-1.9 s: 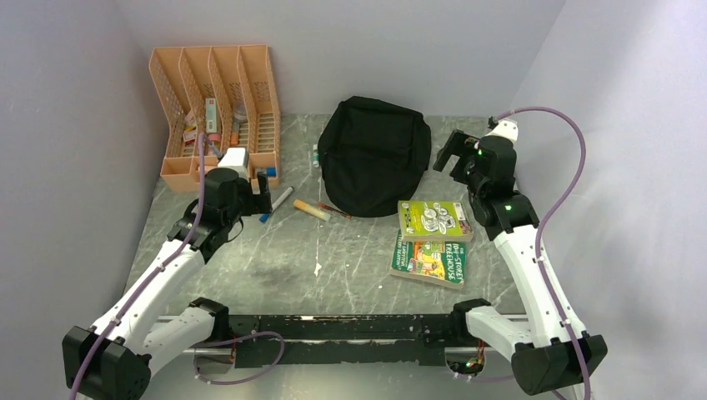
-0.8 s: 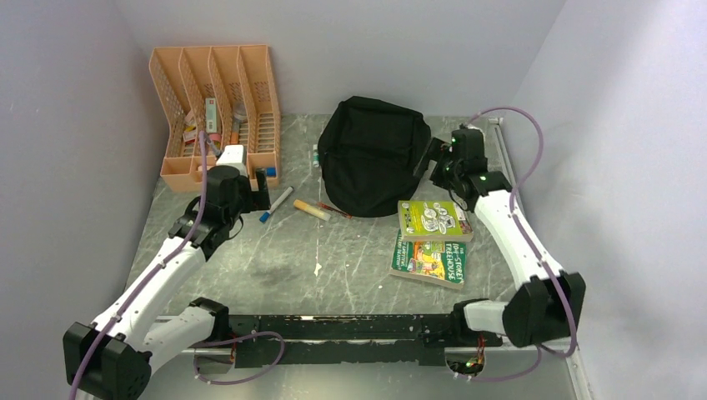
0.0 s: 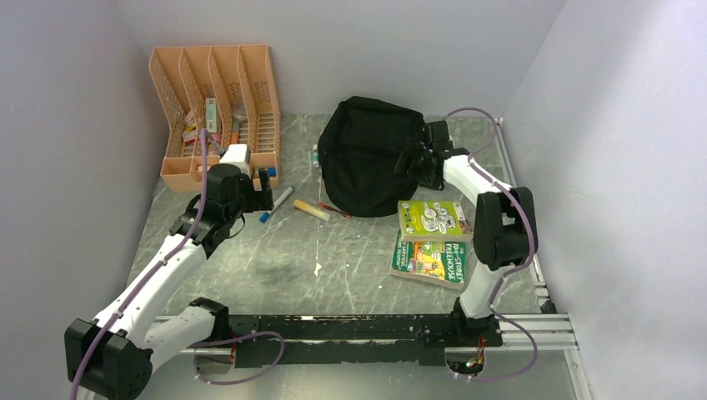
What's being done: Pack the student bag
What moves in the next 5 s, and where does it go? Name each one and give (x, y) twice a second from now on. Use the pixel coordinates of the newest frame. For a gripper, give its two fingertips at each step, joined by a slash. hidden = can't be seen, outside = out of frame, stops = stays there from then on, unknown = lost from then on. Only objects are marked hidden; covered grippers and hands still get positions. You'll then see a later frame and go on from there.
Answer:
black backpack: (373, 156) (373, 156) (385, 140) (399, 134) (406, 158) (406, 196) (405, 202) stops
robot's left gripper: (238, 191)/(270, 191) (242, 192)/(273, 192) (253, 190)/(283, 191) (260, 188)/(289, 191) (270, 188)/(297, 187) (292, 201)/(315, 199) (312, 213)/(334, 213) (318, 208)/(340, 208) (333, 179)/(354, 183) (341, 169)/(360, 175) (353, 170)/(365, 182)
robot's right gripper: (396, 172)/(420, 184) (400, 181)/(410, 186) (418, 150)/(418, 150) (426, 135)/(427, 135) (430, 148)/(431, 149) (422, 215)/(437, 230) (441, 190)/(463, 204) (418, 190)/(434, 198) (413, 199)/(426, 207) (412, 198)/(423, 207) (411, 208)/(422, 217)

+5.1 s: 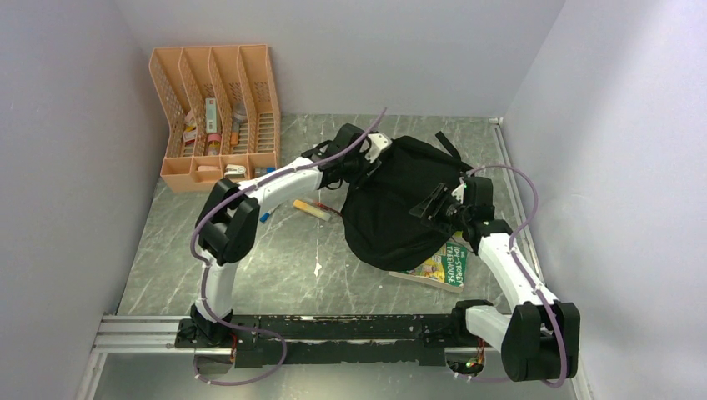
robot's left gripper: (355, 168)/(365, 180) (363, 186)/(369, 194) (362, 187)/(367, 195) (362, 186)/(362, 186) (360, 178)/(360, 178) (358, 187)/(358, 188) (351, 193)/(352, 193) (347, 208)/(347, 208) stops
robot's right gripper: (411, 211)/(422, 220) (411, 217)/(422, 225) (411, 218)/(422, 227) (412, 219)/(423, 228) (412, 221)/(423, 230) (407, 215)/(418, 224) (400, 207)/(410, 216) (383, 205)/(394, 213) (375, 200)/(386, 206) (364, 194)/(372, 205) (356, 196)/(363, 209)

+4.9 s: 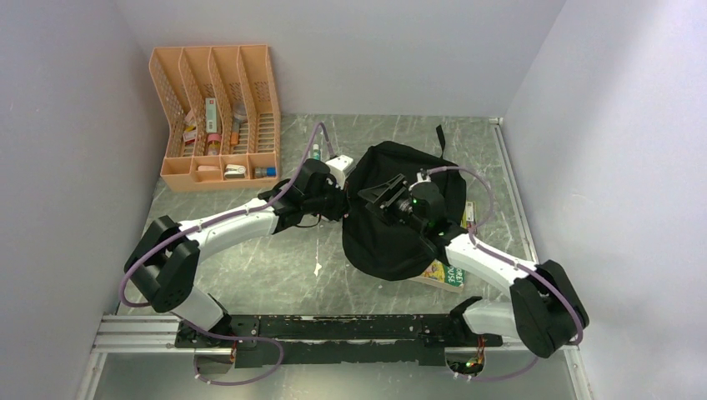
robot's left gripper: (351, 209)/(351, 209) (351, 209)/(352, 209) (351, 210)/(351, 210) (346, 208)/(355, 213) (323, 189)/(335, 191) (330, 195)/(343, 196) (341, 198)/(348, 198) (349, 194)/(349, 194) (353, 183)/(353, 183) (355, 184)/(355, 184) (340, 188)/(352, 189)
robot's right gripper: (360, 192)/(367, 204) (347, 197)/(354, 208) (347, 201)/(350, 205) (348, 201)/(348, 201) (346, 200)/(346, 201) (342, 202)/(342, 202) (343, 202)/(343, 202) (340, 209)/(341, 209) (344, 219)/(344, 219) (358, 232)/(358, 232) (362, 227)/(362, 227)

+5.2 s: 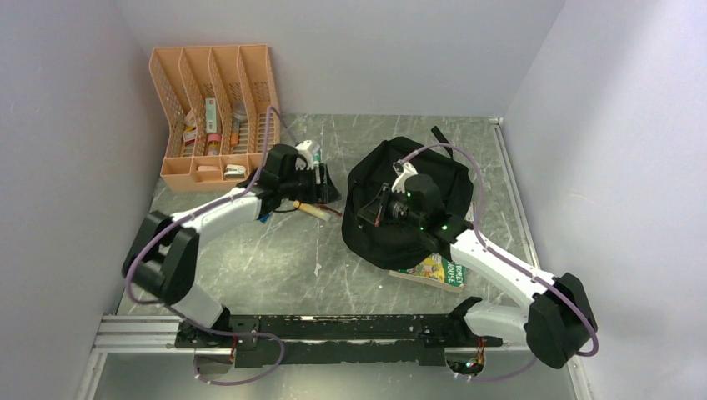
black backpack: (405, 202) (404, 201) (401, 189) (401, 190) (401, 190) (401, 190) (404, 193) (405, 197) (405, 197) (404, 194) (400, 188)
robot's left gripper: (325, 195)/(340, 196) (331, 216)/(348, 218) (330, 210)/(348, 212) (340, 197)/(357, 197) (344, 209)/(350, 208) (349, 209)/(349, 209) (340, 203)/(343, 202) (334, 184)/(346, 181) (345, 202)/(355, 200) (354, 195)/(354, 195) (342, 178)/(343, 178)
robot's right gripper: (359, 212)/(359, 212) (348, 202)/(348, 202) (350, 174)/(351, 174) (351, 175)/(352, 175) (350, 177)/(351, 177) (351, 177)/(351, 177) (355, 187)/(355, 187) (358, 201)/(358, 201) (358, 201)/(358, 201) (355, 205)/(355, 205) (356, 211)/(356, 211)

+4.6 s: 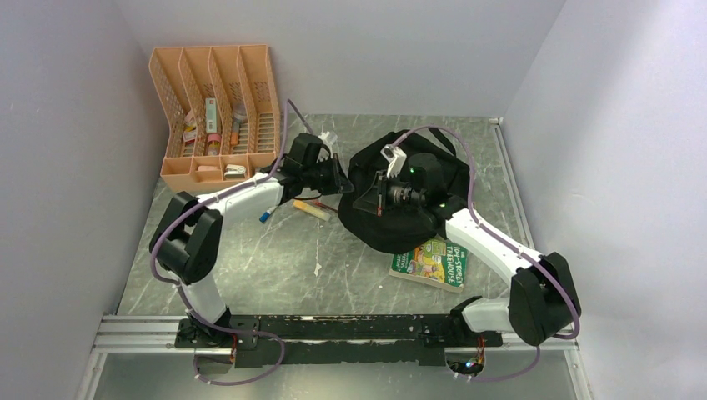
black backpack: (403, 191) (398, 187) (395, 183) (394, 180) (393, 178) stops
robot's left gripper: (353, 189)/(353, 189) (338, 175)/(338, 175) (332, 174)/(332, 174) (326, 172)/(326, 172) (320, 170)/(320, 170) (319, 172)/(320, 172) (338, 173)/(349, 181) (368, 199)/(373, 216) (380, 214)/(379, 233) (383, 211)/(383, 228) (387, 201)/(387, 220)
robot's right gripper: (353, 205)/(354, 205) (359, 215)/(359, 215) (379, 221)/(380, 221) (406, 223)/(407, 223) (432, 222)/(432, 223) (443, 214)/(443, 215) (424, 203)/(424, 204) (422, 191)/(423, 191) (422, 191)/(422, 192) (422, 194)/(422, 194) (420, 197)/(421, 197)

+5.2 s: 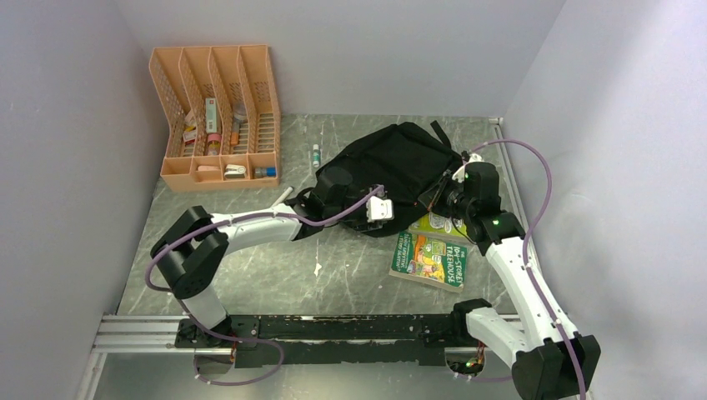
black backpack: (389, 179) (389, 180) (386, 189) stops
robot's left gripper: (386, 204)/(387, 222) (386, 217)/(386, 217) (381, 232)/(381, 233) (381, 238)/(381, 242) (367, 235)/(370, 254) (347, 234)/(356, 251) (338, 239)/(349, 254) stops
robot's right gripper: (421, 197)/(421, 197) (422, 200)/(422, 200) (430, 204)/(431, 204) (437, 201)/(438, 201) (425, 187)/(436, 192) (391, 188)/(404, 188) (370, 206)/(384, 197) (356, 234)/(364, 218) (351, 241)/(357, 223) (352, 240)/(356, 225) (355, 230)/(355, 229)

